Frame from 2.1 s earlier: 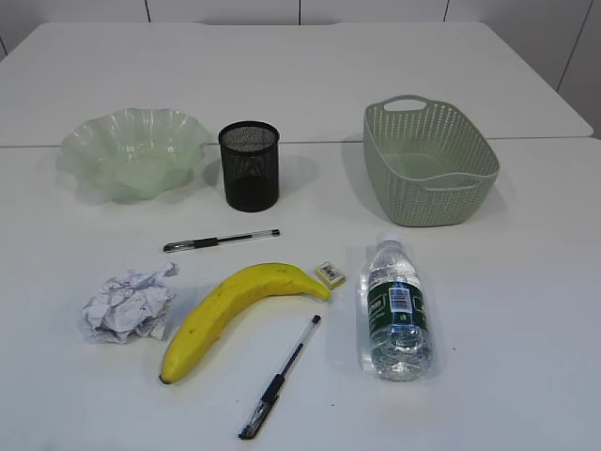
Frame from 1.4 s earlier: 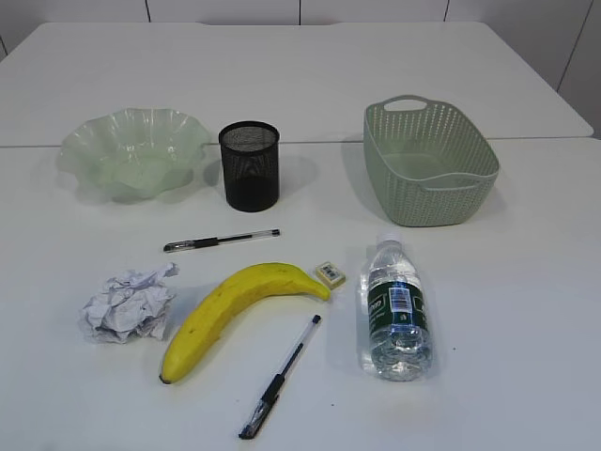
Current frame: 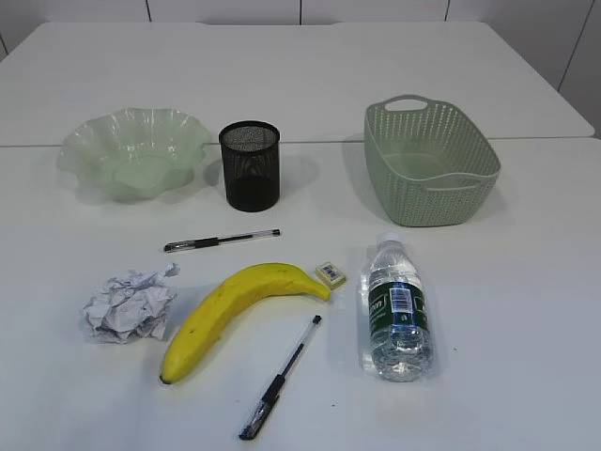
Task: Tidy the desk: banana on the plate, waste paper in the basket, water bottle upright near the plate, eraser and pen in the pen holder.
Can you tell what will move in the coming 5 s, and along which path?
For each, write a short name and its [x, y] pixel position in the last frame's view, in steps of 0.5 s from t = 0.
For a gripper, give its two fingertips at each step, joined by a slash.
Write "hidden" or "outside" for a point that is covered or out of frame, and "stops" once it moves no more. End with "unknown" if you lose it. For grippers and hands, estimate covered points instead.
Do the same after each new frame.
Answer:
yellow banana: [233, 306] [233, 306] [233, 306] [233, 306] [233, 306] [233, 306] [233, 306] [233, 306] [233, 306] [233, 309] [230, 284]
robot's left gripper: outside outside outside outside [199, 55]/[232, 77] [250, 170]/[276, 191] [245, 247]/[270, 270] [237, 259]/[264, 286] [231, 280]/[259, 307] [234, 287]/[258, 309] [235, 292]/[251, 307]

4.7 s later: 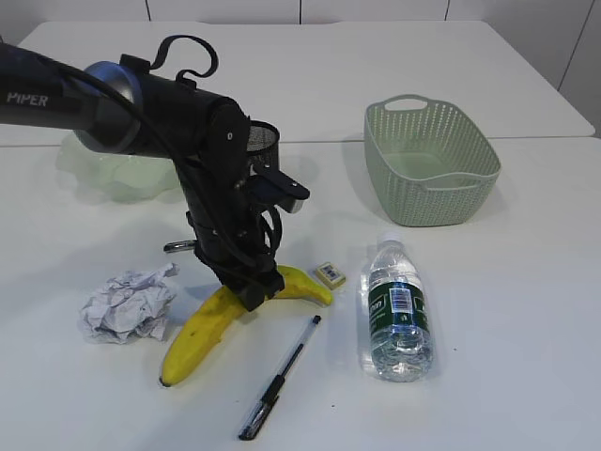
yellow banana: [234, 310] [227, 270] [213, 214] [153, 120] [113, 72] [132, 85] [139, 113] [141, 123] [137, 136] [134, 142] [133, 142]
robot's left gripper: [238, 290]/[254, 305] [233, 280]/[249, 294] [228, 201]/[244, 216] [145, 109]/[166, 115] [86, 47]/[105, 41] [117, 88]/[132, 76] [123, 114]/[137, 103] [120, 117]/[135, 106] [117, 119]/[137, 104] [114, 106]/[135, 92] [80, 74]/[108, 69]

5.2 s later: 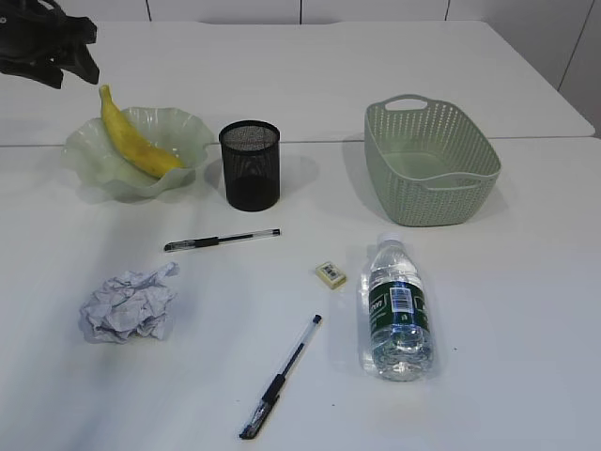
crumpled paper ball: [130, 306] [130, 306] [130, 306] [130, 306] [130, 306] [130, 306] [130, 306] [130, 306] [132, 306] [138, 304] [145, 302]
robot's left gripper: [65, 77]/[95, 74] [30, 79]/[63, 76] outside/[9, 138] outside [25, 238]/[64, 254] [57, 273]/[87, 296] [83, 271]/[107, 296] [86, 284]/[107, 309] [101, 303]/[122, 322] [113, 314]/[118, 318] [126, 303]/[128, 304]

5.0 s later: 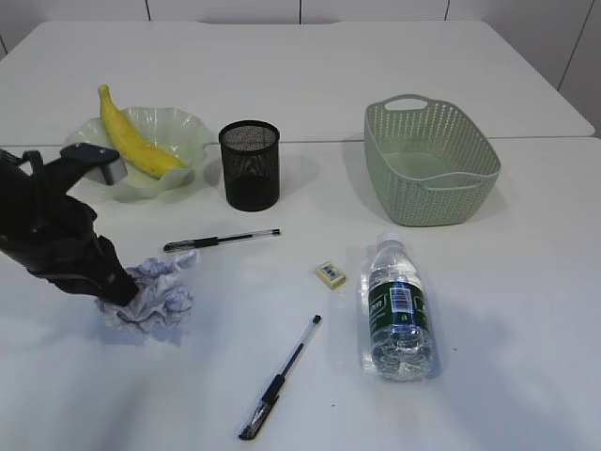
crumpled paper ball: [147, 295] [163, 219] [230, 223] [240, 219] [244, 211] [244, 206] [245, 202] [246, 197] [247, 192] stops
robot's left gripper: [128, 296]/[130, 297] [134, 222]/[136, 223] [202, 220]/[204, 222] [213, 220]/[215, 221] [215, 211]/[218, 213] [216, 207]/[219, 208] [215, 202]/[218, 204] [215, 203]/[218, 204] [218, 193]/[220, 194] stops
robot's right gripper: outside outside outside [561, 104]/[595, 111] [440, 110]/[479, 109] [313, 186]/[358, 180] [261, 143]/[317, 158] [243, 157]/[298, 177] [247, 149]/[268, 161] [256, 150]/[257, 151] [256, 149]/[257, 149]

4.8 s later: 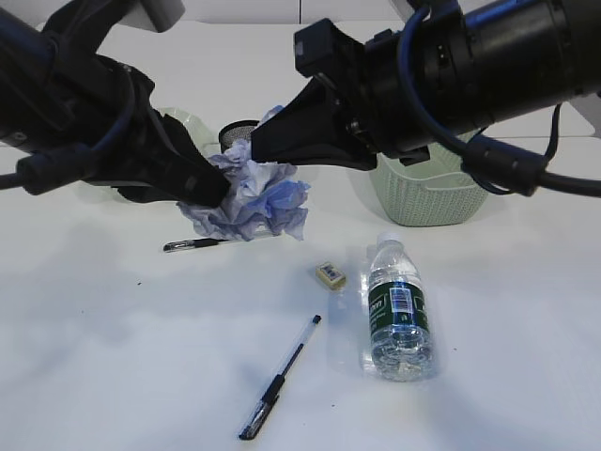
crumpled paper ball: [247, 191] [249, 193] [252, 195] [255, 197] [249, 195] [241, 190] [242, 186] [287, 166] [361, 135] [433, 107] [436, 119]
robot's left gripper: [218, 191]/[221, 193] [216, 189]/[223, 193] [206, 184]/[231, 198] [196, 179]/[234, 202] [182, 165]/[226, 196] [127, 94]/[178, 128] outside outside outside stops
robot's right gripper: [256, 150]/[257, 150] [254, 145]/[255, 146] [253, 146]/[254, 146] [253, 146]/[254, 146] [255, 143]/[255, 143] [255, 143]/[255, 143] [257, 139]/[257, 139] [292, 115]/[292, 115] [440, 80]/[441, 80] [442, 80]/[442, 80] [443, 102]/[443, 102]

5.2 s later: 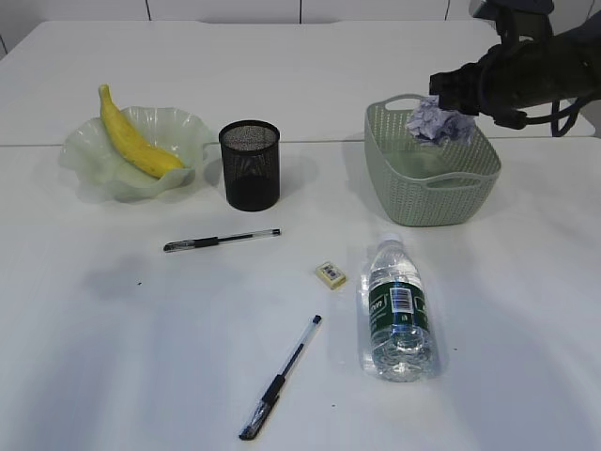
crumpled paper ball: [440, 122] [420, 165] [422, 168] [422, 168] [422, 168] [422, 168] hidden hidden hidden hidden hidden
robot's right gripper: [442, 103]/[447, 103] [429, 100]/[458, 101] [459, 138]/[491, 136] [518, 88]/[556, 88] [522, 134]/[562, 136] [454, 156]/[497, 154] [415, 224]/[458, 224] [379, 210]/[426, 214] [372, 237]/[417, 241] [369, 266]/[414, 269] [366, 274]/[410, 279]

